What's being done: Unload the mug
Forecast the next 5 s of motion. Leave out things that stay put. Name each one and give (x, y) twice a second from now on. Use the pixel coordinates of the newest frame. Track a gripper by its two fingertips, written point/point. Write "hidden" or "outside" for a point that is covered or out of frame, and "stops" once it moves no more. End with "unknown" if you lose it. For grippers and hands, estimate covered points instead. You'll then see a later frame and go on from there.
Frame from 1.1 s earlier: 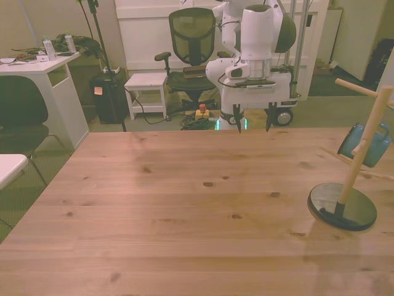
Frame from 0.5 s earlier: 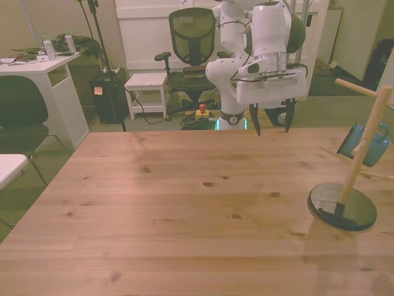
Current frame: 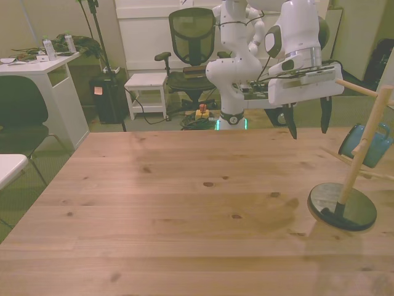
gripper: (293, 134)/(319, 129) (302, 140)/(328, 135) (335, 141)/(360, 134) (358, 144)/(381, 137) (359, 148)/(381, 142) (363, 147)/(383, 142) (369, 147)/(380, 144) (376, 146)/(377, 146) (378, 146)/(379, 146) (381, 144)/(381, 144) (384, 140)/(384, 140)

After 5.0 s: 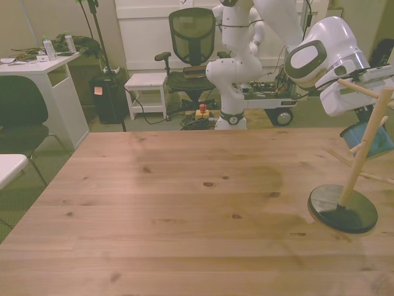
blue enamel mug: (368, 139) (375, 137) (381, 134) (383, 129) (366, 120) (349, 110) (323, 105) (264, 122) (243, 152) (242, 166) (244, 166)
gripper: (384, 140)/(384, 140) (391, 134)/(391, 134) outside outside outside (391, 126)/(391, 126) (344, 96)/(344, 96) (279, 120)/(279, 120) (258, 153)/(258, 153) (256, 169)/(256, 169) (257, 167)/(259, 167)

